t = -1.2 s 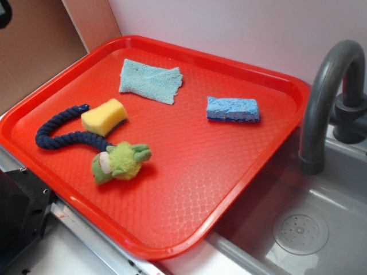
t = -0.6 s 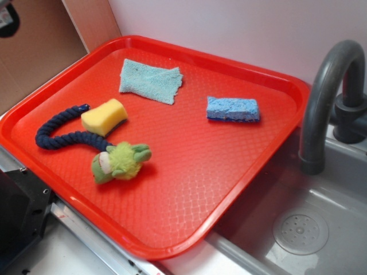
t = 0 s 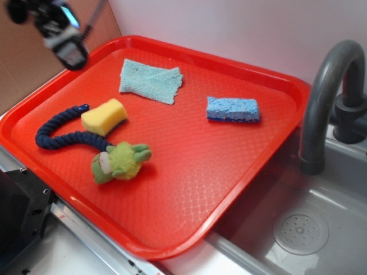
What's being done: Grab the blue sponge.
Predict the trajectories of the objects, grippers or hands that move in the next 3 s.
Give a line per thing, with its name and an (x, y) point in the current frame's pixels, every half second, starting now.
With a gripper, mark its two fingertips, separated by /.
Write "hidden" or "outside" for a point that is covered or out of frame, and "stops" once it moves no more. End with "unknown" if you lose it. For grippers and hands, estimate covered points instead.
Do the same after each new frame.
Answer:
robot's right gripper: (71, 33)/(81, 57) (149, 65)/(151, 91) (195, 66)/(194, 91) (219, 77)/(213, 103) (231, 92)/(224, 120) (242, 103)/(237, 127) (221, 96)/(220, 115)

